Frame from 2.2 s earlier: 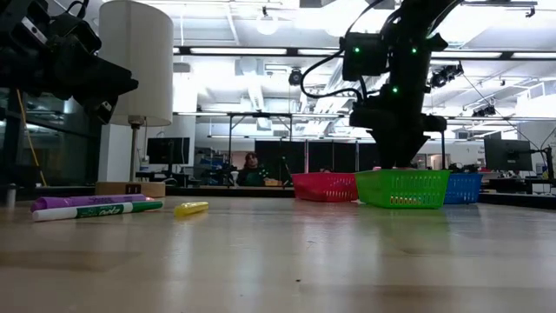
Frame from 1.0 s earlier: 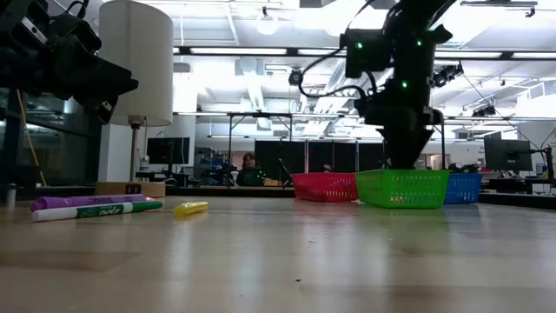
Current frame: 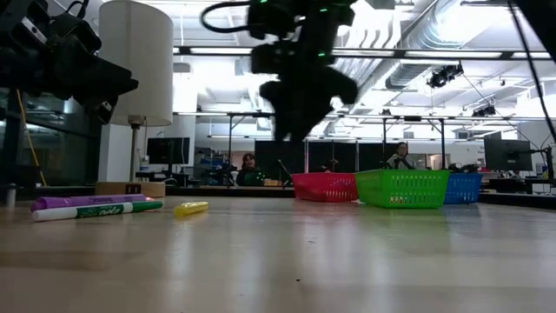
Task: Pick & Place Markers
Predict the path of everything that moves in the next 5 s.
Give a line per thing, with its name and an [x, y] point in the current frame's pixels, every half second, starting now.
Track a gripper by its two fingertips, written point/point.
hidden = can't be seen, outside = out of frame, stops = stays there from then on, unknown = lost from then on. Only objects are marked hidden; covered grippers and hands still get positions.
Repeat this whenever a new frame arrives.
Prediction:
yellow highlighter: [191, 208] [191, 208] [191, 208] [192, 208] [208, 209] [219, 210] [219, 210] [221, 210] [258, 210] [283, 174] [330, 160]
robot's right gripper: [291, 149]/[277, 146] [235, 172]/[217, 164] [211, 184]/[184, 171] [201, 203]/[169, 191] [230, 213]/[198, 208] [238, 222]/[212, 219] [240, 225]/[224, 223] [235, 224]/[231, 224] [266, 212]/[263, 212] [291, 175]/[290, 175] [332, 163]/[332, 162]

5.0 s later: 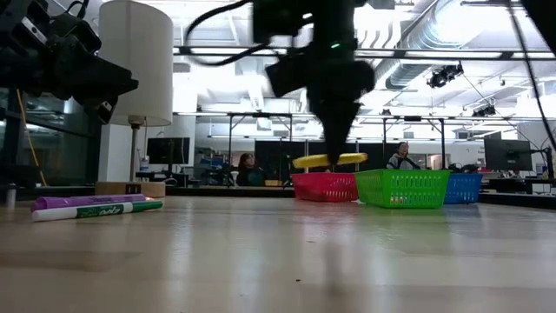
yellow highlighter: [330, 160] [374, 157] [398, 172] [405, 192] [405, 198] hidden hidden hidden hidden hidden hidden
robot's left gripper: [136, 87]/[130, 79] [136, 87]/[130, 79] [136, 87]/[130, 79] [136, 87]/[130, 79] [136, 87]/[130, 79] [136, 87]/[130, 79] [136, 87]/[130, 79] [140, 68]/[135, 59] [140, 69]/[135, 60] [143, 93]/[142, 85] [124, 133]/[127, 126]
robot's right gripper: [332, 163]/[332, 162] [387, 157]/[388, 157] [396, 169]/[398, 169] [399, 182]/[402, 180] [391, 182]/[399, 178] [396, 159]/[402, 155] [386, 115]/[389, 117] [381, 103]/[383, 106] stops

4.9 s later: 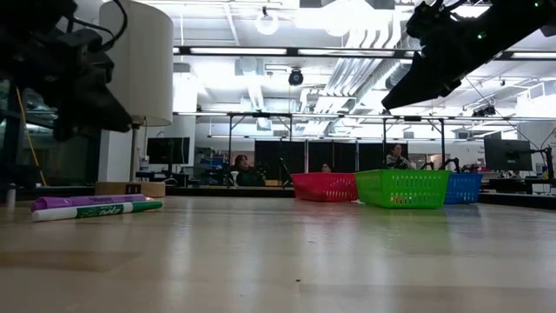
green and white Expo marker: [98, 210] [98, 210] [98, 210] [98, 210] [98, 210] [98, 210] [98, 210] [98, 210] [100, 210] [108, 211] [129, 214]
thick purple marker: [89, 203] [89, 203] [89, 203] [89, 203] [89, 203] [89, 203] [89, 203] [89, 203] [94, 203] [105, 204] [122, 205]
orange highlighter: [116, 202] [116, 202] [116, 202] [116, 202] [116, 202] [116, 202] [116, 202] [116, 202] [125, 202] [142, 203] hidden
robot's left gripper: [128, 127]/[130, 120] [115, 153]/[118, 147] [93, 184]/[108, 175] [91, 195]/[107, 189] [91, 202]/[109, 198] [78, 203]/[95, 204] [58, 207]/[65, 210] [39, 208]/[37, 214] [47, 209]/[45, 212] [43, 210]/[43, 210] [77, 194]/[76, 195]

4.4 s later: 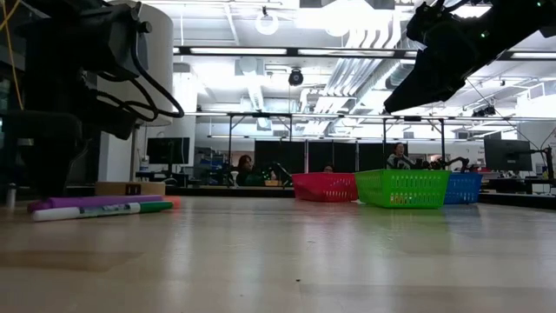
slim violet highlighter: hidden hidden [203, 127] [238, 97] [257, 81] [261, 108] [285, 209] stops
green and white Expo marker: [103, 210] [124, 213] [145, 216] [164, 220] [176, 222] [185, 223] [181, 222] [174, 221] [171, 221] [167, 219] [166, 219]
thick purple marker: [102, 203] [119, 205] [136, 206] [145, 208] [140, 209] [129, 208] [117, 207] [119, 207] [131, 208] [133, 208] [125, 207]
robot's left gripper: [43, 210]/[43, 210] [59, 203]/[58, 204] [149, 153]/[149, 153] [232, 103]/[232, 103] [249, 93]/[249, 93] [249, 98]/[249, 98] [248, 99]/[248, 99] [230, 116]/[230, 116] [197, 136]/[197, 136] [182, 120]/[182, 120] [176, 124]/[176, 124]
robot's right gripper: [383, 106]/[385, 110] [383, 105]/[384, 110] [363, 120]/[365, 123] [307, 106]/[311, 109] [289, 70]/[291, 78] [251, 57]/[253, 66] [248, 82]/[251, 89] [257, 117]/[260, 123] [271, 94]/[272, 103] [280, 138]/[282, 147] [268, 184]/[275, 188]

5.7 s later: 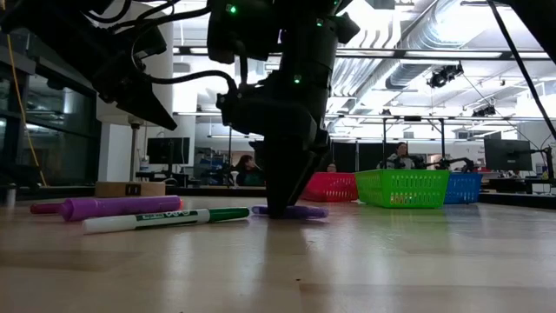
slim violet highlighter: [290, 211] [292, 211] [298, 205] [326, 176] [354, 146] [374, 153] hidden hidden hidden hidden hidden
robot's left gripper: [176, 124]/[176, 124] [175, 125]/[175, 125] [175, 125]/[175, 125] [173, 127]/[173, 127] [170, 130]/[170, 130] [167, 132]/[167, 132] [167, 133]/[167, 133] [168, 132]/[168, 132] [167, 133]/[167, 133] [166, 133]/[166, 133] [138, 153]/[138, 153]
robot's right gripper: [274, 225]/[284, 220] [285, 244]/[292, 240] [294, 241]/[296, 240] [318, 173]/[319, 172] [352, 143]/[353, 142] [363, 147]/[364, 146] [398, 176]/[399, 175] [393, 195]/[397, 195] [389, 195]/[396, 194] [380, 166]/[389, 167] [360, 141]/[367, 146]

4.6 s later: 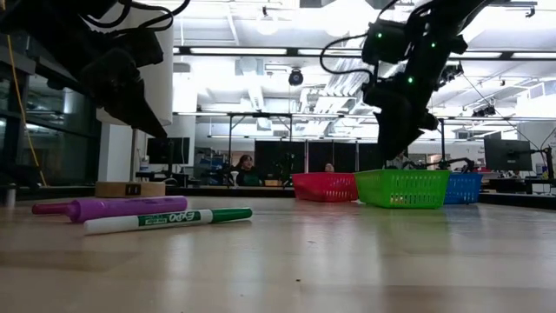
robot's left gripper: [166, 134]/[166, 134] [133, 157]/[133, 157] [127, 158]/[127, 158] [131, 154]/[134, 148] [129, 162]/[133, 157] [128, 168]/[134, 162] [125, 181]/[132, 179] [122, 194]/[129, 193] stops
robot's right gripper: [378, 160]/[387, 162] [356, 138]/[363, 143] [349, 131]/[356, 136] [348, 126]/[354, 131] [348, 126]/[353, 131] [348, 125]/[354, 130] [349, 125]/[354, 130] [351, 122]/[355, 127] stops

